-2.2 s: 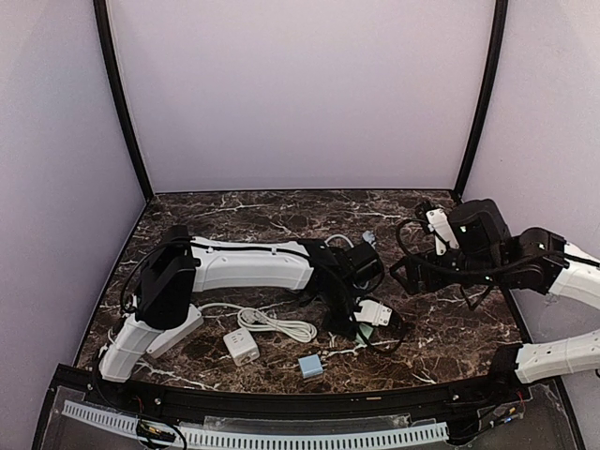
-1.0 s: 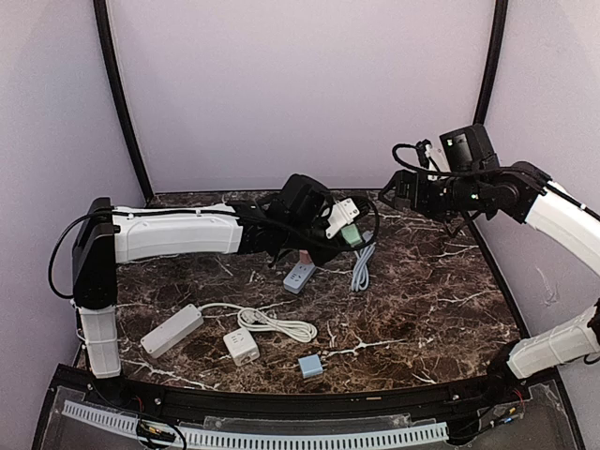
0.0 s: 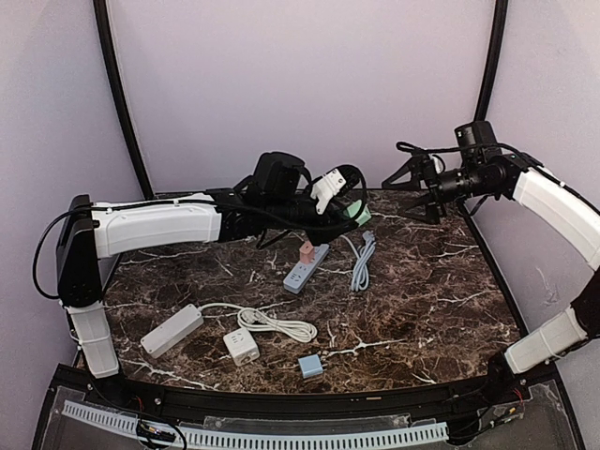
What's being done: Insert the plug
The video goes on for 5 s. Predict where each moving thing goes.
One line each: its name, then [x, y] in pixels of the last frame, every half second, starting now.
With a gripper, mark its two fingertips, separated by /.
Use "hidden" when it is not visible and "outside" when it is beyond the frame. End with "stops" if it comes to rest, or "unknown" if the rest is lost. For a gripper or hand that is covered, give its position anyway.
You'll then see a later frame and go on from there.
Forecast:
green plug adapter: [358, 213] [362, 215] [362, 222] [364, 225] [364, 228] [373, 230] [393, 231] [396, 236] [399, 241] [402, 247] [408, 261]
robot's left gripper: [347, 212]/[356, 225] [352, 213]/[360, 226] [351, 220]/[358, 233] [353, 220]/[360, 234] [349, 217]/[362, 243] [313, 223]/[337, 252] [279, 240]/[308, 258] [283, 268]/[305, 280] [290, 276]/[305, 283] [291, 277]/[305, 282] [295, 277]/[310, 278]
robot's right gripper: [384, 187]/[397, 213] [362, 204]/[378, 227] [352, 213]/[365, 228] [352, 219]/[361, 229] [354, 225]/[360, 230] [365, 229]/[372, 233] [387, 229]/[394, 231] [389, 231]/[396, 234] [391, 238]/[398, 240] [393, 242]/[401, 244] [401, 259]/[409, 261]

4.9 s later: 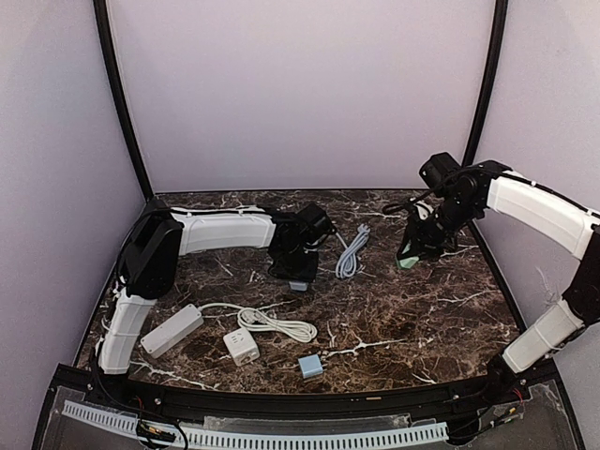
green plug adapter: [407, 260] [413, 264] [415, 246] [385, 230] [346, 240] [331, 251] [323, 258] [319, 264] [320, 267] [321, 270] [324, 271]
blue power strip: [305, 264] [312, 265] [316, 265] stops
robot's left gripper: [293, 277]/[308, 279] [304, 279]/[320, 278] [305, 278]/[336, 284] [248, 233]/[283, 248] [206, 229]/[243, 245] [190, 230]/[228, 246] [180, 225]/[217, 243] [169, 215]/[207, 232] stops
robot's right gripper: [400, 257]/[408, 259] [407, 262]/[415, 264] [409, 241]/[417, 245] [381, 222]/[389, 227] [333, 243]/[342, 246] [322, 257]/[331, 259] [316, 257]/[324, 259] [310, 265]/[318, 267] [313, 267]/[321, 269] stops

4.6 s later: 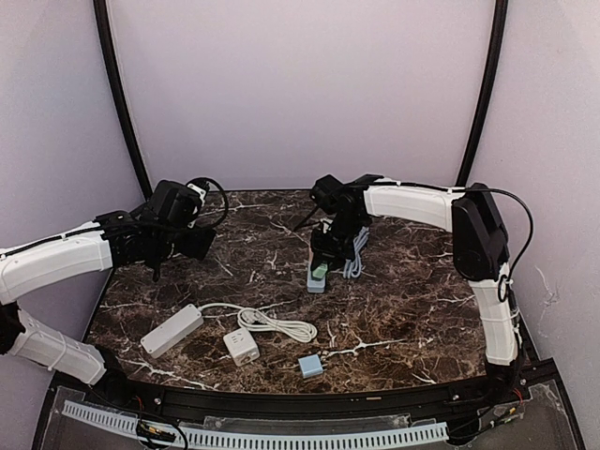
robot's left gripper: [169, 214]/[206, 233] [170, 216]/[206, 235] [169, 217]/[205, 236] [169, 218]/[205, 237] [169, 217]/[204, 237] [167, 218]/[201, 239] [166, 218]/[200, 240] [167, 219]/[201, 242] [168, 216]/[202, 239] [168, 216]/[202, 239] [163, 220]/[198, 243]
robot's right gripper: [314, 270]/[322, 272] [321, 271]/[329, 273] [327, 274]/[335, 274] [325, 275]/[334, 275] [324, 278]/[333, 278] [325, 278]/[334, 278] [324, 284]/[333, 283] [322, 280]/[331, 279] [322, 279]/[331, 278] [310, 273]/[335, 272] [305, 251]/[344, 251]

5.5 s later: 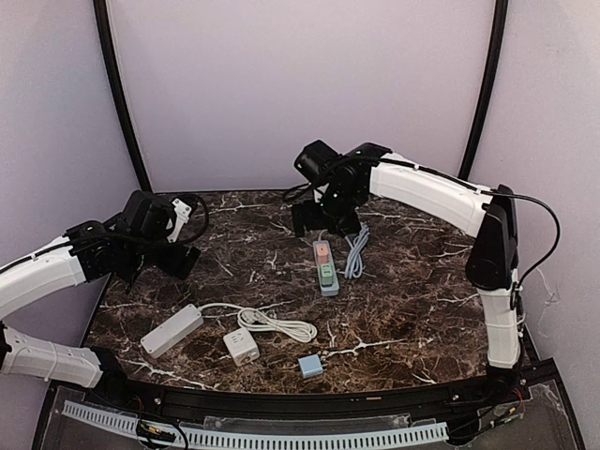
white power strip with cord: [172, 331] [172, 331] [172, 331] [172, 331] [172, 331] [177, 329] [206, 317] [259, 296] [314, 291] [286, 319] [274, 337]
robot's left gripper: [162, 230]/[196, 254] [227, 266]/[237, 298] [278, 287]/[272, 318] [293, 314]/[286, 336] [290, 314]/[282, 337] [285, 323]/[283, 328] [312, 271]/[312, 277] [338, 213]/[339, 219] [329, 157]/[331, 164] [265, 225]/[266, 231] [265, 238]/[266, 243]
robot's right gripper: [298, 235]/[336, 234] [301, 233]/[339, 226] [338, 209]/[376, 206] [346, 220]/[384, 219] [347, 218]/[386, 218] [352, 221]/[391, 222] [352, 206]/[391, 210] [381, 181]/[419, 190] [388, 174]/[426, 185] [378, 179]/[415, 189] [358, 197]/[390, 206]

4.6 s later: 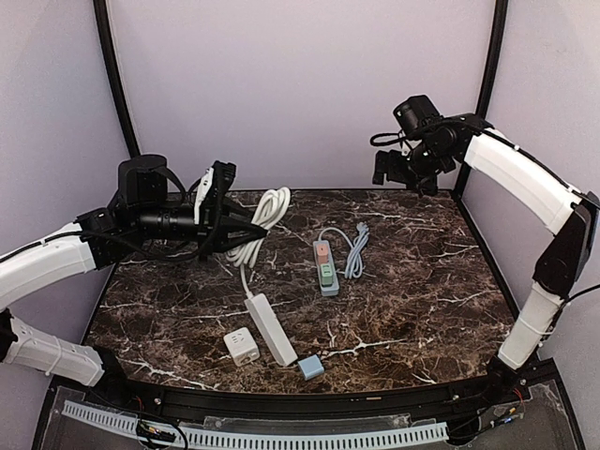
white power strip with cord: [271, 329] [276, 339] [279, 345] [274, 343] [274, 343] [274, 343] [274, 343] [277, 340] [290, 318] [297, 289] [282, 299]
robot's left gripper: [264, 223]/[264, 230] [269, 245]/[269, 249] [256, 240]/[259, 247] [213, 223]/[236, 238] [203, 252]/[234, 246] [222, 282]/[258, 276] [246, 319]/[278, 312] [265, 324]/[273, 322] [289, 297]/[298, 294] [294, 273]/[300, 269] [263, 281]/[281, 276]
robot's right gripper: [375, 181]/[411, 190] [341, 215]/[372, 221] [301, 284]/[327, 278] [307, 285]/[334, 277] [322, 256]/[356, 250] [345, 234]/[380, 230] [358, 248]/[391, 241] [359, 251]/[392, 242] [360, 244]/[393, 236] [362, 238]/[396, 231] [354, 245]/[387, 237]

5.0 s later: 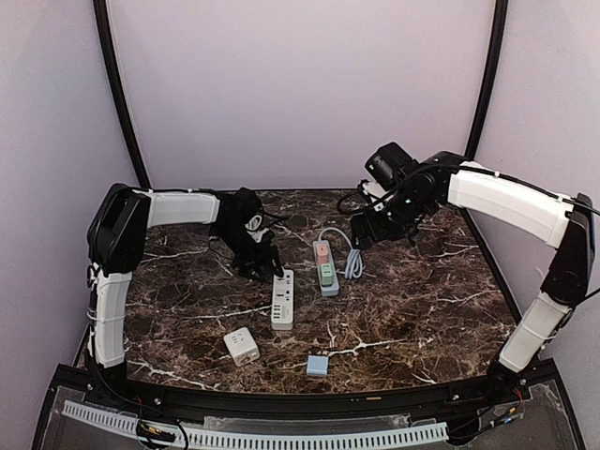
white cube adapter: [241, 346] [241, 346] [241, 346] [241, 346] [241, 346] [241, 346] [241, 346] [240, 344] [234, 312] [260, 287] [277, 265]
robot's left gripper: [263, 281]/[281, 276] [241, 269]/[268, 270] [203, 257]/[239, 256] [204, 299]/[240, 294] [223, 276]/[248, 299] [235, 309]/[255, 338] [233, 329]/[254, 353] [237, 334]/[250, 349] [224, 307]/[246, 310] [248, 285]/[269, 278] [265, 264]/[284, 256]
robot's right gripper: [354, 245]/[387, 237] [341, 253]/[370, 243] [333, 255]/[361, 243] [325, 260]/[352, 248] [336, 264]/[362, 250] [352, 272]/[380, 258] [355, 273]/[382, 256] [359, 275]/[386, 257] [355, 271]/[381, 253] [340, 262]/[359, 242] [325, 259]/[344, 241]

